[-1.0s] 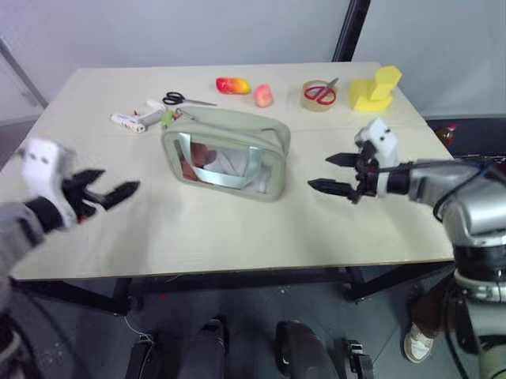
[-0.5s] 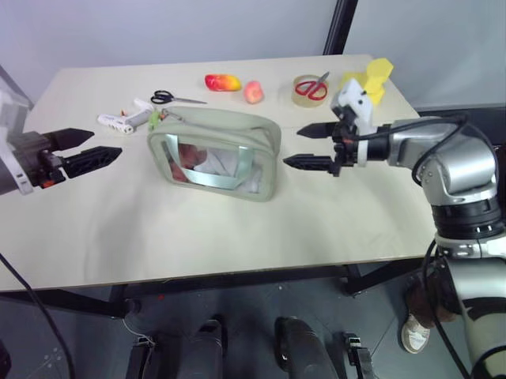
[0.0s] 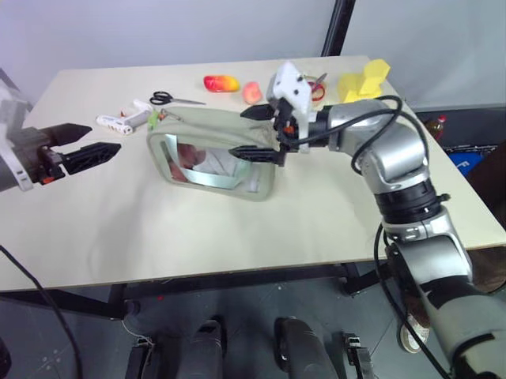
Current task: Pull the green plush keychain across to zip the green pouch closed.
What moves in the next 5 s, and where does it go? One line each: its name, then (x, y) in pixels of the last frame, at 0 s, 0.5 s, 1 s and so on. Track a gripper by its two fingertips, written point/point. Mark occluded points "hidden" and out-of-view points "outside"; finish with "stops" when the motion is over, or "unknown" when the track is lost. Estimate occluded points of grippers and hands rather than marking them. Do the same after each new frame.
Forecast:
green pouch with clear window: (213, 154) (220, 157) (231, 161) (229, 165) (227, 167) (227, 167) (226, 165) (223, 163) stops
green plush keychain: (153, 121) (154, 132) (158, 151) (157, 161) (157, 161) (157, 160) (158, 135) (197, 128) (208, 132) (207, 129) (205, 128)
left gripper: (92, 129)/(122, 146) (97, 130)/(127, 148) (94, 134)/(124, 150) (89, 145)/(119, 158) (122, 151)/(149, 161) (139, 152)/(159, 162) (147, 128)/(153, 132) (189, 116)/(195, 123) (185, 113)/(204, 134) (158, 123)/(177, 152) (163, 139)/(175, 157)
right gripper: (240, 115)/(228, 151) (244, 139)/(244, 144) (260, 133)/(259, 143) (257, 133)/(256, 155) (257, 145)/(254, 153) (257, 145)/(254, 153) (254, 143)/(251, 151) (251, 142)/(249, 150) (253, 142)/(250, 150) (252, 138)/(248, 148) (249, 120)/(245, 145)

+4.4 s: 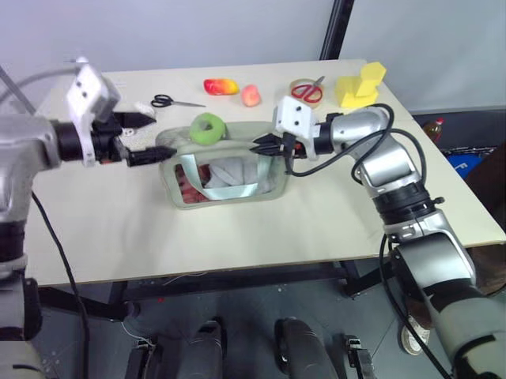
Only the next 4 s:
green plush keychain: (207, 130) (205, 129) (203, 128) (203, 127) (203, 129) (239, 107) (319, 107) (298, 181) (290, 181)
left gripper: (157, 120)/(177, 151) (162, 136)/(176, 156) (167, 152)/(174, 161) (172, 162)/(175, 164) (173, 161)/(176, 163) (177, 160)/(179, 163) (176, 160)/(179, 163) (179, 161)/(182, 163) (164, 152)/(179, 171)
right gripper: (252, 141)/(249, 149) (250, 123)/(246, 146) (247, 105)/(243, 142) (209, 99)/(204, 145) (197, 124)/(193, 141) (240, 104)/(236, 114) (318, 106)/(315, 113) (294, 174)/(292, 179) (302, 151)/(289, 165)

